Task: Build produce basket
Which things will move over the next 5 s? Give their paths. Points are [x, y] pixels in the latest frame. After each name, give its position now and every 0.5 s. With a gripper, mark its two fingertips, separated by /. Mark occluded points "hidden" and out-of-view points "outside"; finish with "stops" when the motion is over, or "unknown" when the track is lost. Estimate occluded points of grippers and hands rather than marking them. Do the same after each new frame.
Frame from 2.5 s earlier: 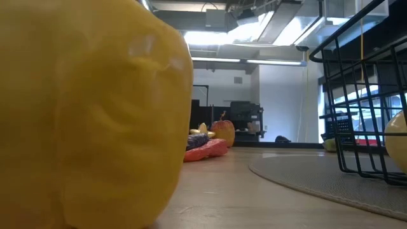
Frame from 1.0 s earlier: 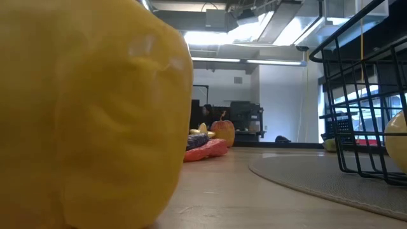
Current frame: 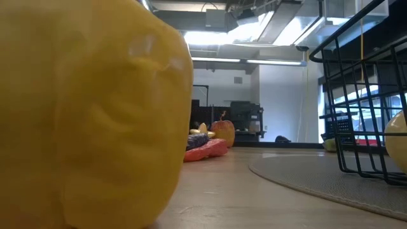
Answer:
pink peach with green leaf: hidden hidden hidden hidden hidden hidden [191, 3] [211, 21] [225, 25] [237, 22] [235, 28]
robot's left gripper: outside outside outside outside outside/[21, 50] [110, 41]/[125, 6] [171, 26]/outside [196, 47]/[213, 24] [218, 16]/outside [222, 35]/[238, 11] [215, 46]/[231, 25]
robot's right gripper: outside outside outside outside outside outside outside outside outside outside outside/[245, 5]

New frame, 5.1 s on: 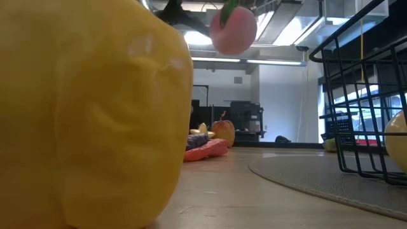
robot's right gripper: outside/[243, 4] [230, 6]/[232, 12] [226, 10]/[230, 15] [217, 20]/[221, 25] [217, 24]/[221, 28] [219, 25]/[219, 25] stops

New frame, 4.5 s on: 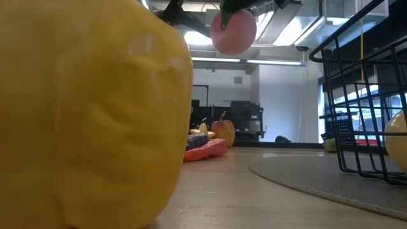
pink peach with green leaf: [233, 31] [233, 31] [233, 31] [233, 30] [233, 30] [233, 31] [232, 32] [233, 32] [236, 28] [229, 39] [236, 32]
robot's left gripper: [216, 45]/[232, 23] [215, 45]/[232, 23] [216, 45]/[232, 22] [214, 45]/[231, 23] [214, 45]/[230, 22] [213, 46]/[231, 20] [213, 46]/[230, 23] [212, 47]/[230, 24] [221, 36]/[238, 14] [221, 37]/[238, 14] [217, 39]/[235, 19]
robot's right gripper: [219, 25]/[219, 25] [219, 25]/[219, 25] [219, 25]/[219, 25] [218, 25]/[218, 25] [218, 25]/[218, 25] [218, 25]/[218, 25] [218, 26]/[218, 26] [217, 25]/[217, 25] [218, 25]/[218, 25] [220, 28]/[220, 28] [232, 21]/[232, 21]

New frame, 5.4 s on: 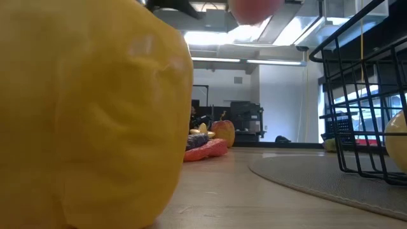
pink peach with green leaf: [256, 1] hidden hidden [399, 0] hidden hidden hidden hidden hidden hidden hidden
robot's left gripper: [201, 25]/[216, 4] outside outside outside outside outside outside outside outside outside [165, 6]/outside
robot's right gripper: outside outside outside outside outside outside outside outside [396, 53]/[393, 59] outside outside

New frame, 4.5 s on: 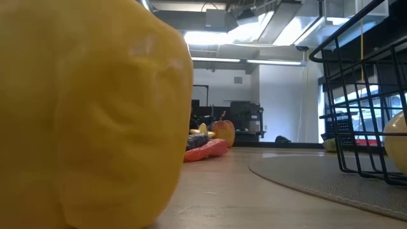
robot's left gripper: outside [165, 6]/outside [174, 36]/[188, 20] [160, 66]/[176, 55] [164, 81]/[180, 74] [194, 104]/[209, 95] [187, 121]/[203, 115] [178, 123]/[194, 119] [179, 124]/[196, 120] [188, 134]/[204, 128] [194, 131]/[208, 125]
robot's right gripper: outside outside outside outside [274, 19]/[279, 21] [272, 26]/[276, 26] [268, 24]/[272, 25] [267, 23]/[271, 24] stops

